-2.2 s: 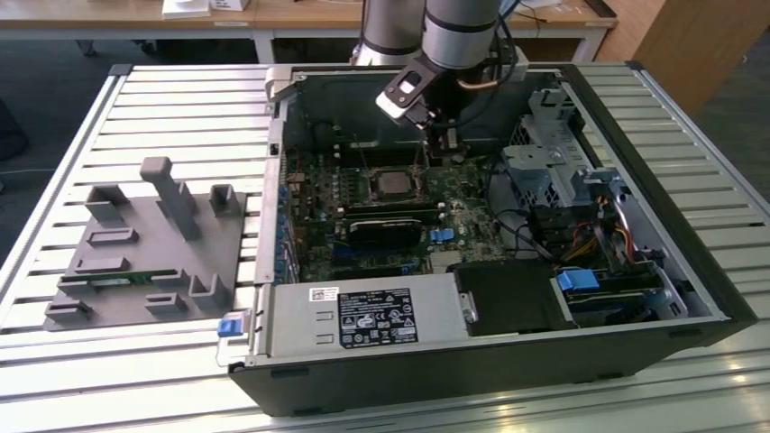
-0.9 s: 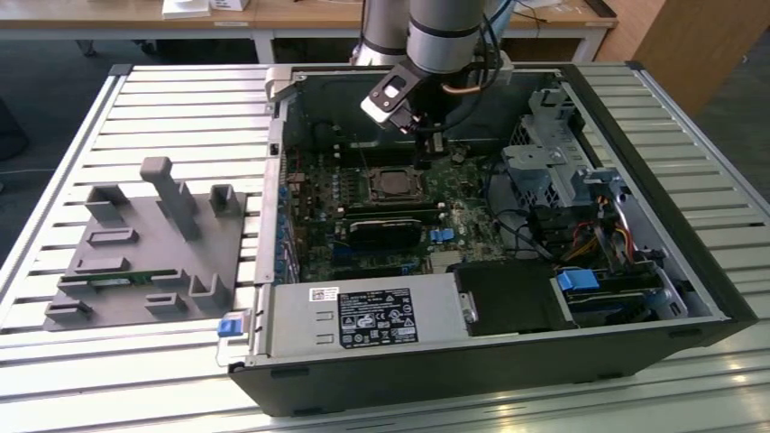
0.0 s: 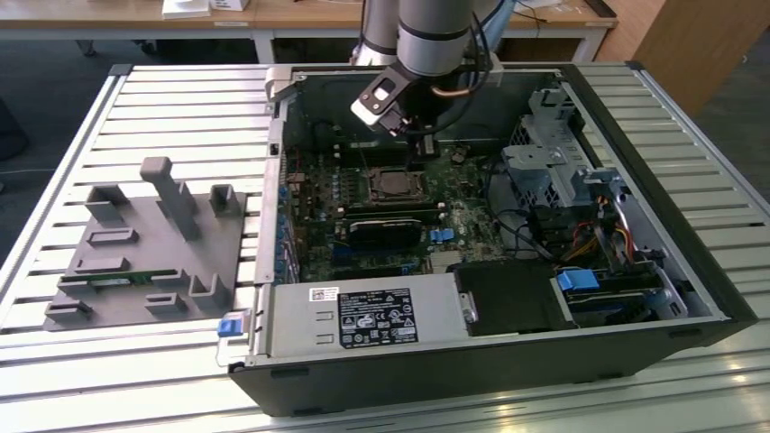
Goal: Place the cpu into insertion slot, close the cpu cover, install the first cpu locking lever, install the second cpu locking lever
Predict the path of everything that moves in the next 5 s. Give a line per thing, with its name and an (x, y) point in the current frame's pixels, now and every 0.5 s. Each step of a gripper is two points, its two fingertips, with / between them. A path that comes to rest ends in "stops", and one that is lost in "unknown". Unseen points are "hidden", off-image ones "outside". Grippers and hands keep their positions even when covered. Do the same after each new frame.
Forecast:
metal cpu locking lever: (416, 177) (412, 180) (409, 184) (407, 188) (406, 189) (405, 192) stops
gripper: (413, 169)/(413, 169) (406, 170)/(406, 169) (401, 170)/(401, 170) (398, 170)/(398, 170) (398, 170)/(397, 170) (398, 170)/(398, 169) (398, 166)/(398, 165) (399, 160)/(398, 159) (399, 156)/(399, 155) (400, 150)/(400, 150) (400, 143)/(400, 143)

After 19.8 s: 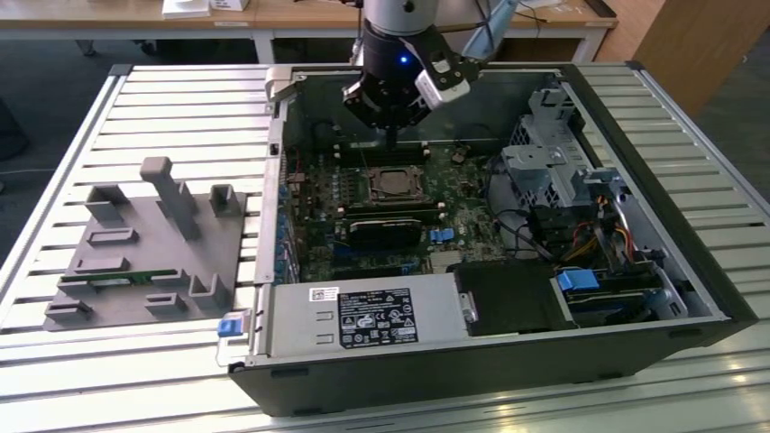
gripper: (388, 145)/(388, 145) (381, 145)/(380, 145) (376, 147)/(376, 147) (371, 148)/(370, 148) (364, 150)/(363, 150) (356, 151)/(356, 151) (352, 152)/(352, 152) (351, 148)/(351, 148) stops

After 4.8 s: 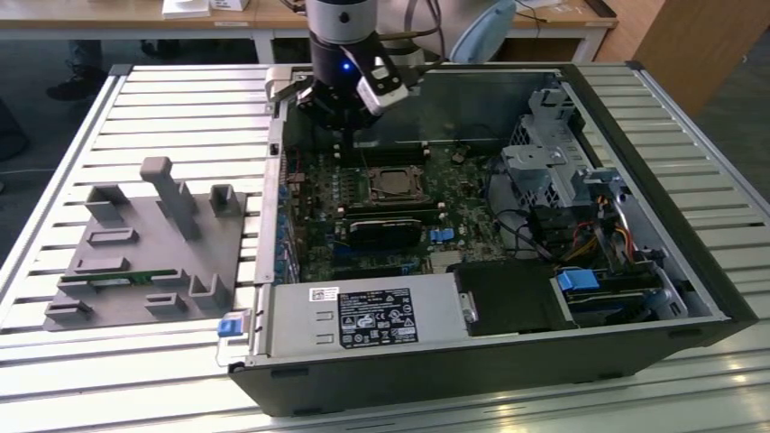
gripper: (348, 146)/(347, 146) (347, 146)/(346, 146) (345, 146)/(345, 146) (343, 146)/(343, 146) (342, 146)/(342, 146) (341, 146)/(341, 146) (341, 145)/(341, 145) (345, 145)/(344, 145) (354, 144)/(354, 144) (362, 144)/(362, 144) (366, 144)/(366, 144)

